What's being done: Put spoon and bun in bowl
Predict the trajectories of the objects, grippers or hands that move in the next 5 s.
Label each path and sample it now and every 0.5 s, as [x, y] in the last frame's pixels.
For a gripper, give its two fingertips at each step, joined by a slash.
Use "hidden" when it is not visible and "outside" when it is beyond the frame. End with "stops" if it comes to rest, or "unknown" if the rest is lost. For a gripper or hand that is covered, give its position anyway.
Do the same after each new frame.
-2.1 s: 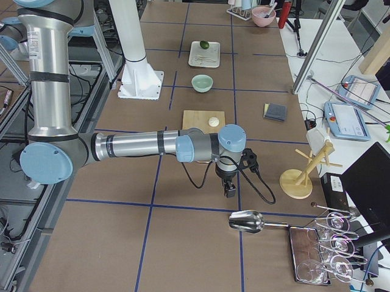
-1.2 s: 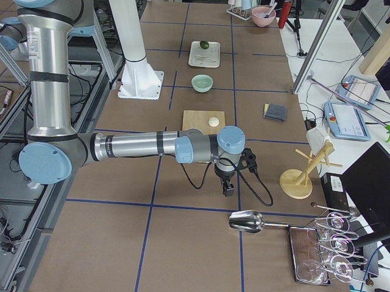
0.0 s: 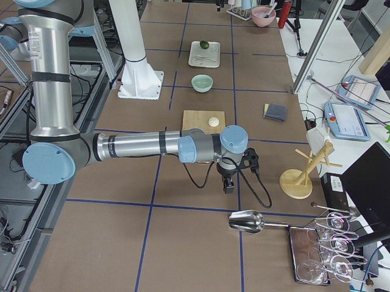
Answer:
white spoon: [205, 58] [205, 58] [205, 58] [205, 58] [205, 58] [207, 59] [209, 60] [210, 64] [208, 73] [207, 80] [207, 80]
robot's left gripper: [220, 13]/[217, 16] [218, 33]/[215, 37] [215, 49]/[212, 54] [212, 56]/[209, 61] [210, 58]/[207, 62] [209, 60]/[208, 61] [209, 59]/[209, 60] [214, 65]/[214, 66] [208, 75]/[209, 76] [207, 75]/[209, 77] [213, 61]/[214, 64]
robot's right gripper: [222, 169]/[226, 189] [221, 171]/[226, 191] [220, 171]/[225, 191] [219, 172]/[224, 191] [218, 171]/[223, 190] [218, 171]/[223, 191] [218, 171]/[223, 190] [218, 170]/[223, 190] [218, 170]/[222, 190] [219, 165]/[225, 184] [217, 141]/[221, 158]

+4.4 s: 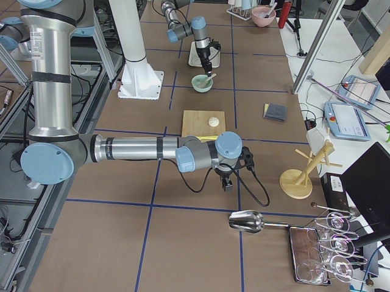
round white bun: [213, 122] [213, 122] [213, 122] [213, 122] [213, 122] [213, 122] [215, 116] [215, 105] [211, 88] [205, 83] [198, 82]
robot's left gripper: [207, 76]/[208, 77] [210, 66]/[212, 69] [220, 48]/[219, 52] [222, 43]/[220, 48] [222, 43]/[220, 48] [222, 43]/[220, 47] [222, 43]/[220, 47] [221, 39]/[219, 43] [223, 32]/[221, 37] stops
robot's right gripper: [218, 167]/[224, 186] [218, 148]/[223, 165] [212, 122]/[213, 136] [211, 115]/[212, 127] [212, 116]/[213, 128] [213, 117]/[214, 128] [214, 119]/[214, 121] [217, 102]/[217, 104] [208, 80]/[207, 83] [201, 75]/[199, 81] [201, 74]/[199, 82]

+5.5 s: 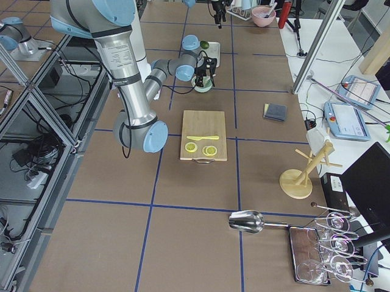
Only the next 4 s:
robot's left gripper: [223, 23]/[219, 30] [227, 6]/[222, 13] outside/[220, 1] outside outside/[217, 1] outside/[220, 1] outside/[219, 1] outside/[217, 1] outside/[216, 1]
robot's right gripper: [205, 77]/[202, 87] [221, 98]/[218, 113] [226, 141]/[228, 159] [224, 164]/[228, 183] [222, 169]/[228, 189] [222, 169]/[227, 190] [217, 173]/[222, 194] [214, 174]/[218, 195] [214, 172]/[217, 192]

